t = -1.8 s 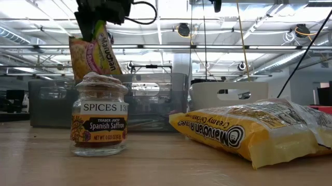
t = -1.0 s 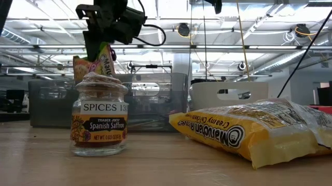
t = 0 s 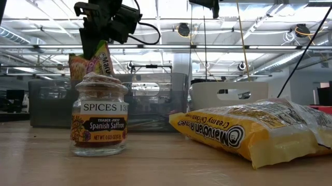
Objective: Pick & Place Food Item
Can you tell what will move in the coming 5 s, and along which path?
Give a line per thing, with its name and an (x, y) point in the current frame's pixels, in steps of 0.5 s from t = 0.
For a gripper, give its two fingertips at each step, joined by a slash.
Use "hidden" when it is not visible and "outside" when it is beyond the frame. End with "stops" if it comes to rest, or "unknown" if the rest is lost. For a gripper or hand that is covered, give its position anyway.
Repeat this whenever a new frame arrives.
pink and green ramen packet: (94, 81) (94, 82) (79, 89) (79, 94) (83, 99) stops
dark gray plastic bin: (74, 103) (74, 103) (63, 103) stops
robot's left gripper: (83, 56)/(83, 56) (83, 58)/(83, 58) (70, 64)/(70, 64) (69, 72)/(69, 72) (90, 69)/(89, 67) (92, 72)/(89, 66) (112, 28)/(113, 18) (98, 11)/outside (112, 15)/outside (125, 10)/outside (137, 2)/outside
robot's right gripper: outside/(189, 1) outside/(189, 1) outside/(189, 1) outside/(188, 3) outside/(187, 6) outside/(187, 6) outside/(187, 6) (183, 2)/(185, 11) (168, 15)/(171, 25) outside/(151, 1) outside/(154, 9)

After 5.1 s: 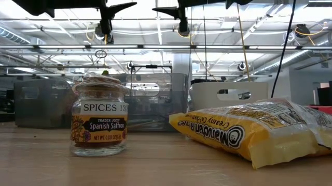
glass saffron jar: (100, 115) (100, 115) (100, 115) (100, 115) (100, 115) (100, 115) (100, 115) (100, 115) (102, 114) (86, 111) (71, 109)
robot's left gripper: (137, 2)/outside outside outside outside outside outside outside outside outside outside outside
robot's right gripper: outside/(154, 9) outside/(150, 1) outside outside outside outside (97, 67)/(105, 87) (105, 80)/(111, 94) (109, 97)/(114, 105) (105, 94)/(109, 101) (100, 89)/(104, 95)

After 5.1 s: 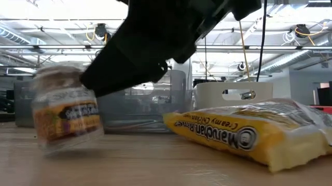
glass saffron jar: (67, 108) (52, 114) (52, 115) (52, 115) (52, 115) (52, 115) (52, 115) (54, 115) (66, 115) (73, 115) (73, 115)
robot's left gripper: outside outside outside (52, 11)/outside (68, 42)/(64, 6) outside outside (36, 64)/(24, 46) (45, 95)/(43, 84) (35, 145)/(17, 145) (5, 152)/outside
robot's right gripper: (93, 78)/(97, 88) (94, 67)/(104, 89) outside/(142, 13) outside/(191, 19) outside/(196, 21) outside/(195, 17) (188, 11)/(192, 34) (187, 22)/(193, 40) (183, 33)/(190, 50) stops

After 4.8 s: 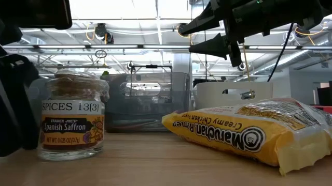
glass saffron jar: (73, 115) (73, 115) (73, 115) (73, 115) (74, 115) (77, 115) (78, 115) (78, 115) (78, 115) (80, 112) (80, 110)
robot's left gripper: (24, 145)/outside outside outside (43, 87)/(29, 51) (65, 122)/(59, 100) (91, 144)/(96, 134) (95, 151)/(100, 149) (94, 154)/(99, 156) (91, 159)/(93, 167) (92, 158)/(94, 163) (84, 125)/(73, 115)

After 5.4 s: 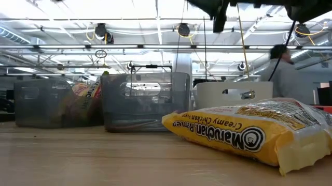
glass saffron jar: hidden hidden hidden hidden (135, 1) (143, 1) (144, 3) (143, 3) (143, 3) (144, 3) (152, 6)
robot's left gripper: outside outside outside (125, 10)/outside (139, 7)/outside (151, 9)/outside (149, 13)/outside stops
robot's right gripper: outside outside outside outside outside outside/(148, 2) outside/(149, 3) outside/(148, 0) outside outside outside/(152, 2)

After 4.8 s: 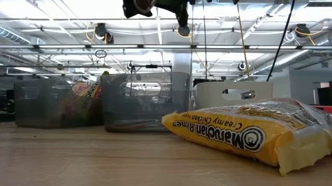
glass saffron jar: (145, 3) (169, 12) (193, 35) (215, 58) (224, 75) (224, 88) hidden hidden hidden hidden hidden
robot's left gripper: (150, 16)/outside (144, 7)/outside outside outside (130, 10)/outside (133, 10)/outside stops
robot's right gripper: outside outside/(165, 9) (196, 28)/(199, 35) (209, 44)/(212, 53) (221, 68)/(225, 73) (219, 83)/(223, 86) (217, 96)/(221, 98) (215, 100)/(218, 101) (220, 105)/(223, 106) (220, 106)/(224, 106) (217, 103)/(223, 104)

